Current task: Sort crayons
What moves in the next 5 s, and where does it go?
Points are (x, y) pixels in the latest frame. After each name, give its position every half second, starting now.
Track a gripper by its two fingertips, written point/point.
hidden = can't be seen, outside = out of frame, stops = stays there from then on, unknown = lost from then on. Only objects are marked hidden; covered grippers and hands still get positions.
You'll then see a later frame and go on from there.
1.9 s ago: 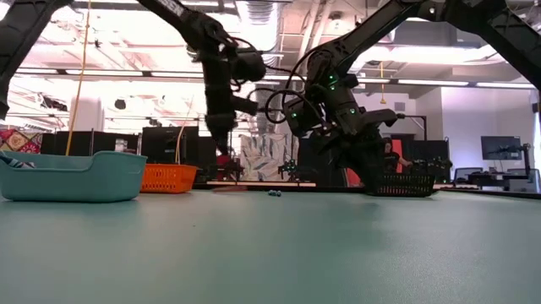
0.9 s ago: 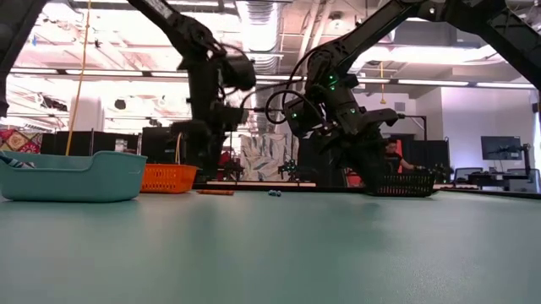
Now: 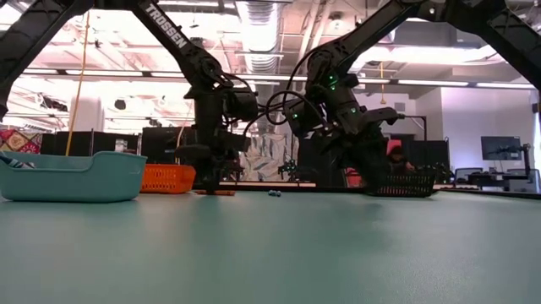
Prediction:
orange crayon: (215, 193) (220, 171) (208, 139) (175, 140) (155, 144) (157, 150) hidden hidden hidden hidden hidden
robot's left gripper: (207, 205)/(207, 205) (220, 175)/(220, 175) (207, 142)/(207, 142) (175, 133)/(175, 133) (146, 154)/(146, 154) (164, 144)/(164, 144) (153, 161)/(151, 161) (167, 145)/(165, 145) (185, 133)/(177, 131) (199, 129)/(191, 127) (223, 119)/(224, 121)
robot's right gripper: (387, 183)/(382, 188) (396, 180)/(390, 185) (385, 149)/(379, 154) (383, 135)/(377, 141) (383, 135)/(377, 140) (380, 136)/(373, 141) (372, 137)/(364, 142) (345, 139)/(335, 142) (332, 178)/(323, 177) (310, 188)/(299, 185) (313, 183)/(301, 181)

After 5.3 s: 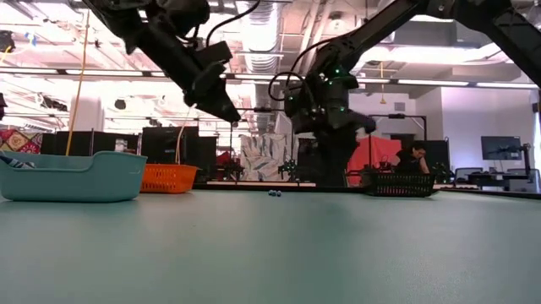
blue crayon: (278, 193) (278, 193) (278, 193) (278, 193) (278, 193) (278, 193) (278, 193) (278, 193) (278, 193) (278, 193) (303, 194)
robot's left gripper: (233, 120)/(238, 120) (240, 137)/(239, 138) (250, 150)/(247, 153) (250, 164)/(244, 170) (246, 160)/(240, 167) (262, 163)/(254, 170) (263, 185)/(251, 190) (273, 181)/(262, 186) (273, 187)/(261, 192) (271, 195)/(262, 197) (255, 198)/(255, 198)
robot's right gripper: (337, 179)/(329, 182) (388, 189)/(377, 197) (472, 207)/(448, 218) outside outside outside outside outside outside outside outside

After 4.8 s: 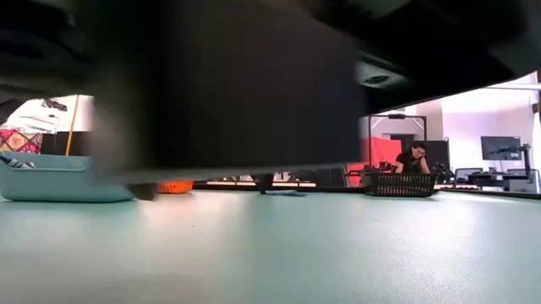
blue crayon: (272, 193) (270, 193) (268, 193) (267, 179) (253, 143) (221, 113) (153, 111) (107, 128) (87, 147) hidden hidden
blue crayon: (293, 194) (317, 194) (324, 193) (318, 193) (312, 193) stops
robot's left gripper: (260, 198)/(257, 198) (253, 198)/(253, 198) (250, 195)/(250, 195) (257, 182)/(257, 182) (243, 147)/(243, 147) (224, 111)/(224, 111) (149, 110)/(149, 110) (73, 139)/(73, 139) (71, 155)/(70, 155) (81, 154)/(69, 154) (150, 120)/(139, 116)
robot's right gripper: outside outside outside outside outside outside outside outside (451, 109)/(440, 103) (363, 134)/(362, 127) (332, 160)/(332, 156)

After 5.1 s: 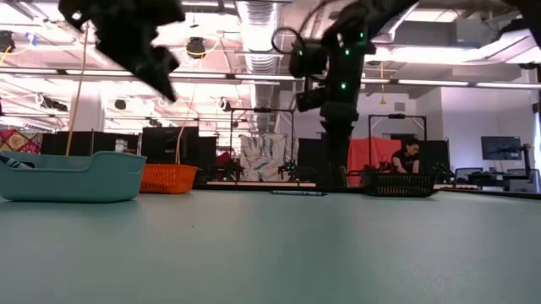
blue crayon: (309, 193) (309, 193) (309, 193) (309, 193) (312, 193) (320, 189) (321, 172) (306, 45) hidden hidden hidden
robot's left gripper: (171, 104)/(161, 98) (221, 101)/(214, 99) (234, 123)/(227, 124) (242, 113)/(236, 112) (239, 116)/(232, 115) (239, 115)/(232, 114) (237, 117)/(233, 120) outside outside outside outside
robot's right gripper: (330, 161)/(331, 160) (310, 163)/(313, 164) (316, 194)/(319, 194) (323, 205)/(325, 204) (327, 201)/(327, 201) (332, 188)/(332, 188) (332, 183)/(332, 183) (307, 66)/(307, 66) outside outside outside

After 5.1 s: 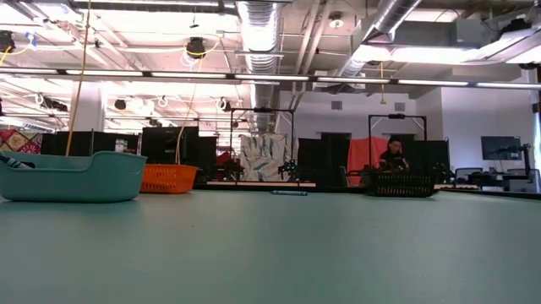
blue crayon: (289, 193) (289, 193) (289, 193) (289, 193) (289, 193) (289, 193) (289, 193) (290, 193) (290, 159) (290, 117) (262, 11)
blue crayon: hidden hidden (144, 86) (82, 129) hidden hidden hidden hidden hidden hidden hidden
robot's left gripper: outside outside (159, 82)/(159, 82) (101, 138)/(100, 138) (95, 158)/(90, 159) (95, 151)/(81, 154) (96, 145)/(80, 148) (100, 143)/(84, 145) (115, 137)/(102, 140) (169, 79)/(166, 82) outside
robot's right gripper: outside outside (319, 72)/(317, 72) (313, 112)/(315, 111) (309, 117)/(312, 118) (291, 158)/(295, 157) (295, 191)/(298, 191) (306, 201)/(306, 201) (309, 188)/(309, 188) (295, 125)/(295, 125) (266, 23)/(266, 23)

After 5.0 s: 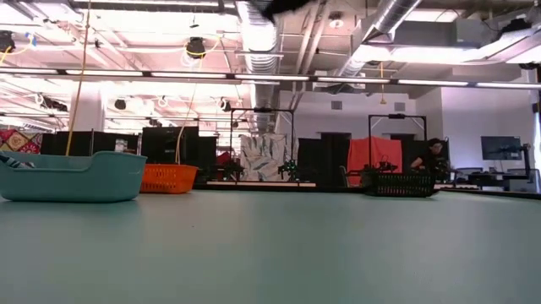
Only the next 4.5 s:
blue crayon: (262, 11) hidden hidden hidden hidden (210, 2) (129, 84) hidden hidden hidden
robot's left gripper: outside outside outside outside outside outside (144, 85)/(144, 85) (96, 136)/(96, 136) (93, 152)/(89, 153) (124, 131)/(115, 133)
robot's right gripper: (266, 23)/(266, 23) outside outside outside outside outside (336, 72)/(328, 76) (374, 112)/(365, 114) (418, 123)/(404, 124) (430, 86)/(412, 93)

